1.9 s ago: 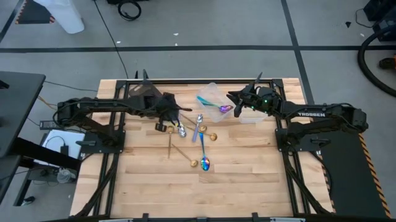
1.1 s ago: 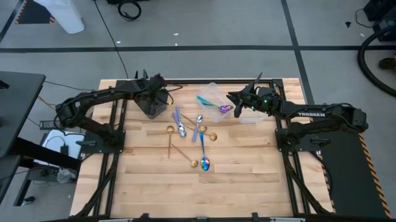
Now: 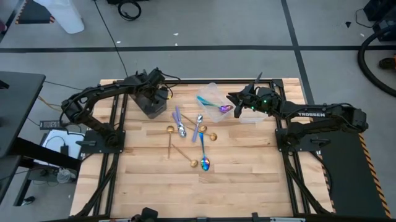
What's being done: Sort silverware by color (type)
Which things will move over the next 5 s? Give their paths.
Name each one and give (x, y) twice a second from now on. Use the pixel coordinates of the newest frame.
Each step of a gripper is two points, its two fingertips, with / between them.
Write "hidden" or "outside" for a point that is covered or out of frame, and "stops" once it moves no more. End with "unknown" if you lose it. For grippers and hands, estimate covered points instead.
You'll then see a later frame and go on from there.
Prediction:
robot's left gripper: (161, 99)/(161, 100) (160, 102)/(160, 103) (161, 102)/(161, 103) (161, 101)/(160, 103) (159, 98)/(158, 101) (160, 91)/(159, 95) (173, 105)/(171, 108) (176, 115)/(174, 118) (181, 119)/(179, 121) (179, 121)/(177, 124) (177, 123)/(175, 126)

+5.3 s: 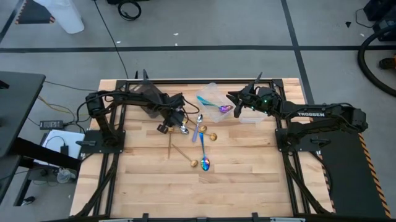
silver spoon with lavender handle: (178, 124) (177, 124) (177, 124) (176, 124) (176, 124) (173, 125) (171, 127) (168, 123) (165, 111) (161, 98) (151, 94)
robot's left gripper: (175, 123)/(173, 126) (174, 126)/(173, 129) (174, 127)/(173, 129) (174, 125)/(173, 127) (173, 123)/(172, 125) (170, 126)/(169, 127) (167, 128)/(166, 130) (167, 124)/(166, 126) (165, 111)/(164, 112) (156, 98)/(156, 100) (146, 94)/(146, 96)

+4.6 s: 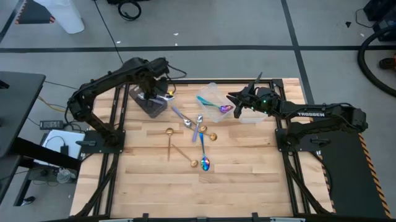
silver spoon with lavender handle: (159, 94) (149, 94) (147, 88) (147, 89) (150, 86) (153, 86) (153, 89) (153, 94) (152, 98) (152, 101) (151, 103)
robot's left gripper: (155, 96)/(155, 97) (145, 94)/(145, 96) (144, 89)/(144, 91) (143, 90)/(142, 91) (147, 88)/(147, 89) (151, 84)/(151, 86) (151, 87)/(150, 88) (150, 90)/(149, 92) (151, 95)/(150, 96) (150, 97)/(149, 100) (149, 92)/(147, 96)

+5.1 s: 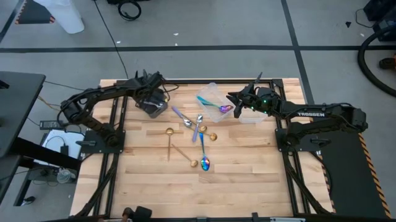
robot's left gripper: (151, 89)/(149, 94) (166, 87)/(165, 92) (175, 104)/(174, 109) (177, 109)/(178, 114) (185, 110)/(187, 115) (193, 114)/(195, 119) (190, 117)/(193, 121) (186, 115)/(188, 119) (180, 109)/(181, 114) (181, 111)/(181, 115) (177, 115)/(177, 119)

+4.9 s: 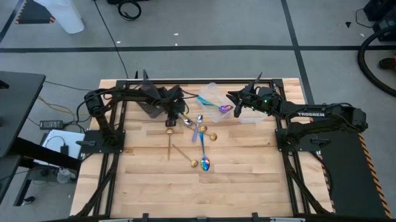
silver spoon with lavender handle: (182, 117) (179, 117) (179, 117) (179, 116) (178, 111) (177, 99) (170, 92) (162, 87) (153, 82) (149, 94) (148, 99)
robot's left gripper: (179, 114)/(178, 118) (176, 118)/(175, 122) (176, 120)/(175, 122) (176, 119)/(175, 120) (177, 114)/(176, 116) (175, 99)/(175, 101) (167, 80)/(168, 81) (154, 75)/(154, 77) (147, 82)/(147, 84) (144, 93)/(144, 95) (139, 98)/(139, 99)

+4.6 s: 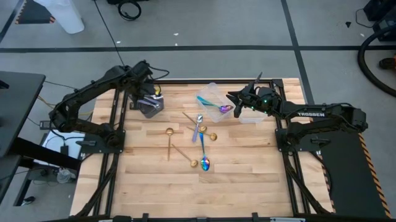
silver spoon with lavender handle: (148, 99) (148, 99) (148, 99) hidden hidden hidden hidden (157, 104) stops
silver spoon with lavender handle: (147, 103) (147, 103) (147, 103) hidden hidden hidden hidden (156, 107) stops
silver spoon with lavender handle: (148, 96) (148, 99) (148, 102) (150, 105) (152, 105) (154, 105) stops
dark translucent container: (146, 99) (146, 99) (146, 99) (146, 99) (147, 99) (149, 100) (151, 101) (154, 102) stops
robot's left gripper: (143, 95)/(143, 96) (139, 97)/(138, 99) (139, 98)/(139, 99) (140, 99)/(140, 100) (146, 97)/(145, 98) (150, 99)/(149, 100) (154, 101)/(153, 102) (156, 103)/(155, 104) (156, 102)/(154, 106) (153, 99)/(151, 104) (144, 97)/(142, 102)

